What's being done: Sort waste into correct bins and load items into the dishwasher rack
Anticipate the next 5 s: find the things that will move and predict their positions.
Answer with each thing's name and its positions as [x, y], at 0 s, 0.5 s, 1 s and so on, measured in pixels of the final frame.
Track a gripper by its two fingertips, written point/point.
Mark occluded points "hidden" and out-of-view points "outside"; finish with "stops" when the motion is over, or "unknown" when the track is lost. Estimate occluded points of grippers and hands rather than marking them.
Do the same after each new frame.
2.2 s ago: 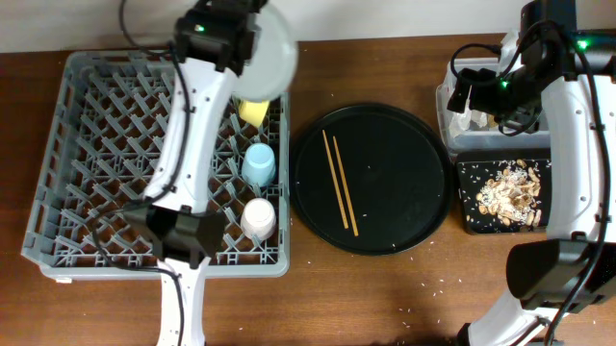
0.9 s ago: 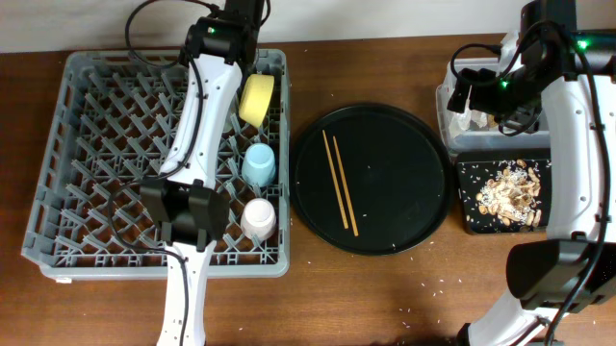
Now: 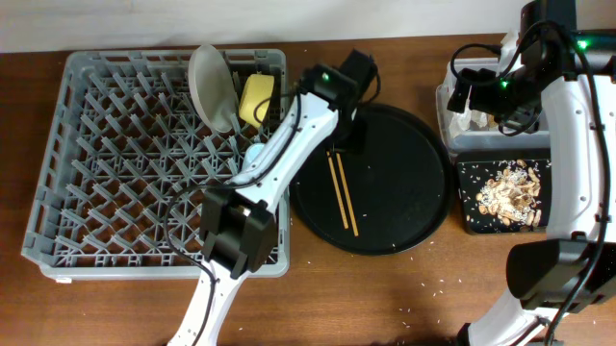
wooden chopstick: [335, 179] [334, 179] [327, 182] [318, 151] [296, 148] [266, 165] [236, 182] hidden [230, 185] stops
robot's left gripper: [330, 149]/[356, 152] [325, 173]/[339, 173] [330, 172]/[331, 172] [334, 156]/[334, 156] [287, 101]/[287, 101] [216, 158]/[216, 158] [216, 148]/[247, 148] [319, 153]/[347, 155] [331, 172]/[351, 174] [340, 178]/[355, 180] [343, 182]/[343, 182]

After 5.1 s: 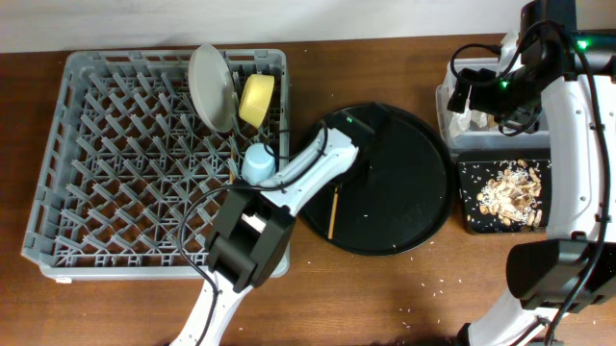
wooden chopstick: [337, 188] [258, 163] [216, 184] [215, 192] stops
robot's left gripper: [339, 180]/[339, 180] [246, 128]/[246, 128] [217, 173]/[217, 173] [208, 159]/[242, 161] [157, 106]/[223, 100] stops
robot's right gripper: [449, 106]/[497, 121] [449, 106]/[497, 121] [449, 106]/[497, 121] [449, 106]/[497, 121] [449, 106]/[497, 121] [425, 108]/[476, 115] [431, 73]/[496, 69] [431, 175]/[483, 169] [425, 206]/[474, 199] [420, 212]/[467, 206] [419, 213]/[467, 206]

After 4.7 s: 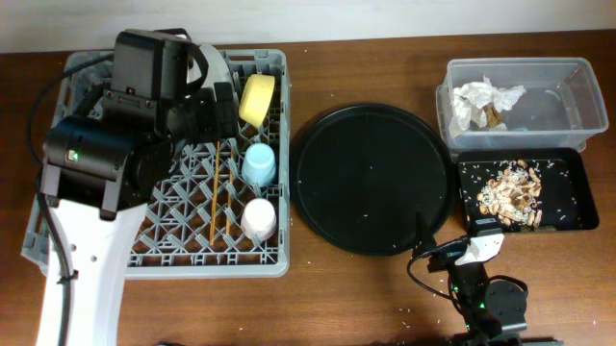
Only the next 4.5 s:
robot's left gripper: [159, 107]/[224, 101] [159, 107]/[224, 101] [163, 103]/[226, 100] [131, 147]/[190, 147] [136, 211]/[193, 209] [142, 223]/[197, 220] stops

